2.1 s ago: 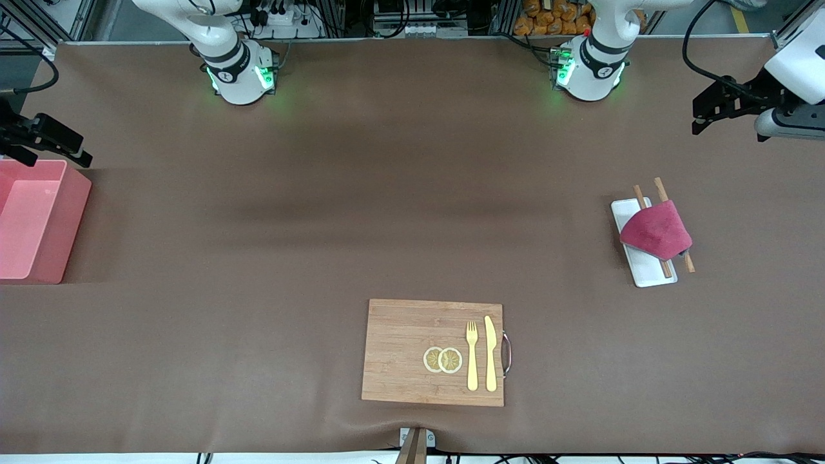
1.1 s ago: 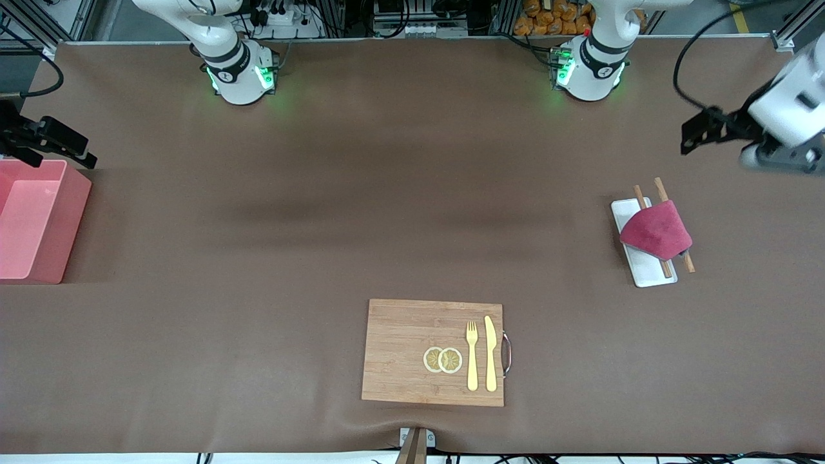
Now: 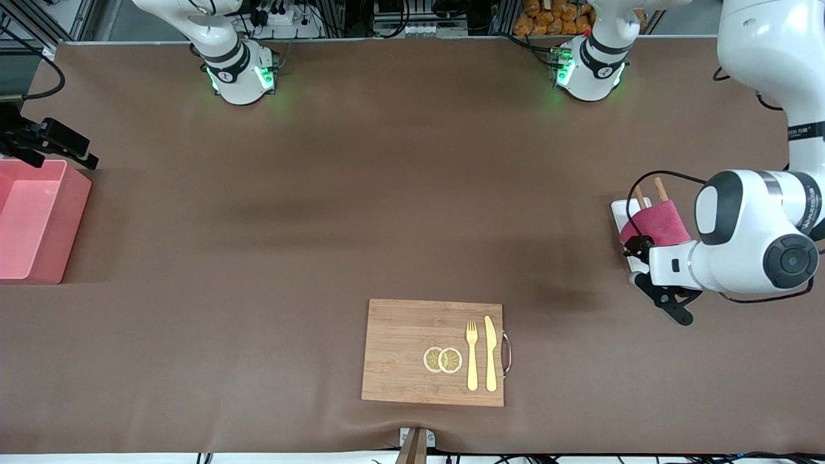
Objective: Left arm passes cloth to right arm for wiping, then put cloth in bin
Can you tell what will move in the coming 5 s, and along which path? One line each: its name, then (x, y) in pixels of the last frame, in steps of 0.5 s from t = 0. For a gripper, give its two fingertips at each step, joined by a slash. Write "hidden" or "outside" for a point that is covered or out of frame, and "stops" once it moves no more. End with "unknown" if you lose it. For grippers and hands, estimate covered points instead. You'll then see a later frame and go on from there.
magenta cloth: (656, 227) (655, 229) (655, 229) (655, 229) (653, 225) (654, 225) (662, 224) (640, 216) (553, 201) (454, 182) (360, 158)
robot's left gripper: (628, 253)/(658, 281) (639, 254)/(663, 285) (653, 243)/(676, 271) (648, 234)/(672, 260) (652, 232)/(665, 245) (660, 238)/(661, 238) (684, 234)/(685, 235) (665, 211)/(666, 211) (571, 188)/(572, 188) (462, 163)/(463, 164) (363, 141)/(365, 142)
robot's right gripper: (44, 163)/(94, 165) (43, 163)/(92, 165) (42, 164)/(91, 166) (46, 167)/(96, 169) (47, 169)/(97, 171) (48, 171)/(97, 173) (48, 171)/(97, 173) (84, 158)/(123, 170) (160, 146)/(188, 174) (241, 146)/(259, 187) (298, 165)/(313, 207)

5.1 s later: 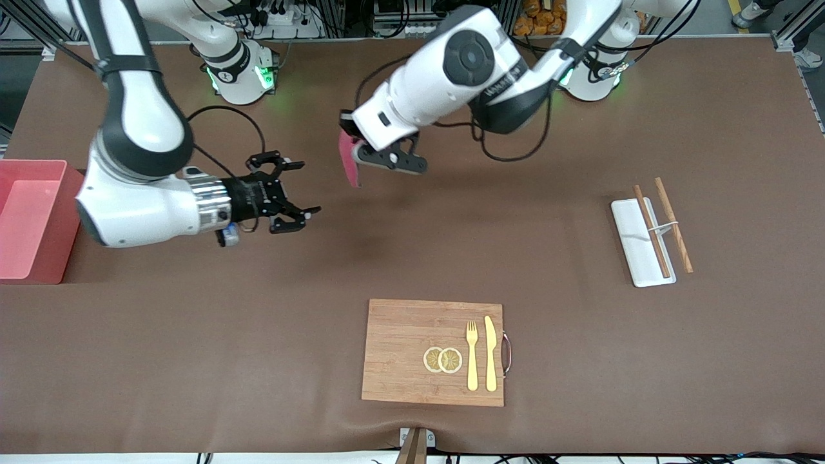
magenta cloth: (349, 155) (309, 143) (310, 145) (327, 153) (327, 152) (303, 163) (304, 188) (275, 207) (187, 209) (132, 205) (140, 209)
robot's left gripper: (354, 138)/(356, 138) (307, 132)/(308, 132) (308, 137)/(310, 137) (309, 138)/(310, 139) (310, 140)/(311, 140) (304, 148)/(331, 154) (406, 228)/(447, 224) (533, 289)/(572, 276) (605, 285)/(645, 273) (671, 245)/(717, 236) (695, 201)/(749, 196)
robot's right gripper: (304, 165)/(319, 206) (305, 150)/(323, 189) (290, 134)/(312, 172) (308, 129)/(319, 144) (308, 137)/(309, 138) (291, 151)/(292, 151) (299, 180)/(300, 180) (260, 203)/(260, 204) (145, 199)/(146, 199) (98, 197)/(99, 197) (113, 202)/(114, 202)

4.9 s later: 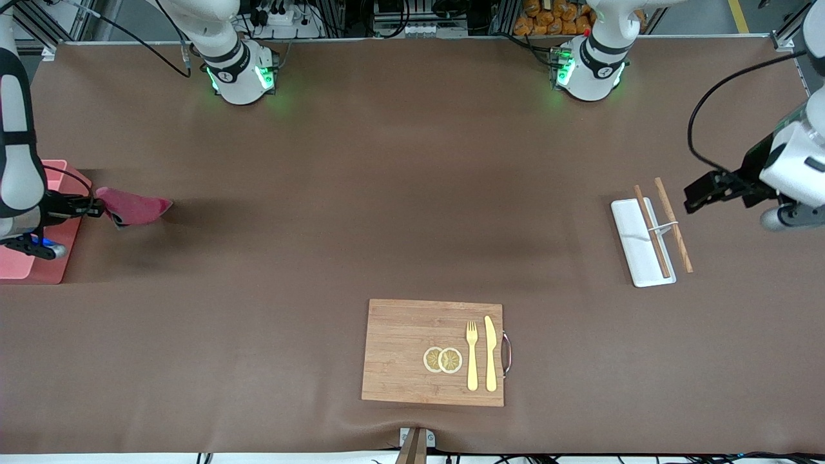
magenta cloth: (132, 208) (179, 215) (272, 214) (286, 216) (238, 222) (106, 219) (13, 202) (10, 224) (22, 238) stops
robot's left gripper: (689, 210)/(741, 204) (715, 170)/(773, 172) (703, 154)/(761, 161) (692, 152)/(749, 160) (685, 152)/(740, 161) stops
robot's right gripper: (107, 201)/(108, 201) (173, 211)/(174, 212) (261, 210)/(262, 211) (285, 211)/(286, 212) (218, 215)/(219, 215) (74, 210)/(75, 211) outside outside outside/(8, 232) outside outside

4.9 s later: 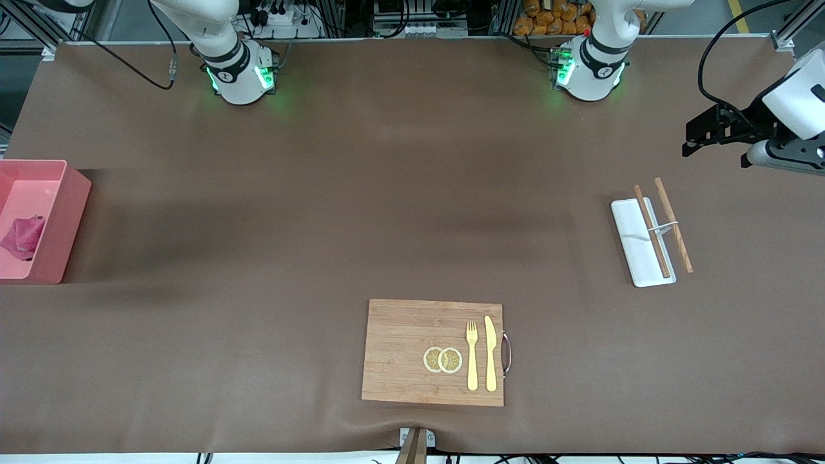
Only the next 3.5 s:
robot's left gripper: (685, 153)/(739, 163) (685, 153)/(739, 163) (689, 159)/(745, 167) (693, 163)/(748, 167) stops
robot's right gripper: outside (12, 237)/(60, 228) (50, 223)/(97, 220) (9, 175)/(59, 176) (12, 160)/(62, 161) (9, 175)/(66, 175) stops

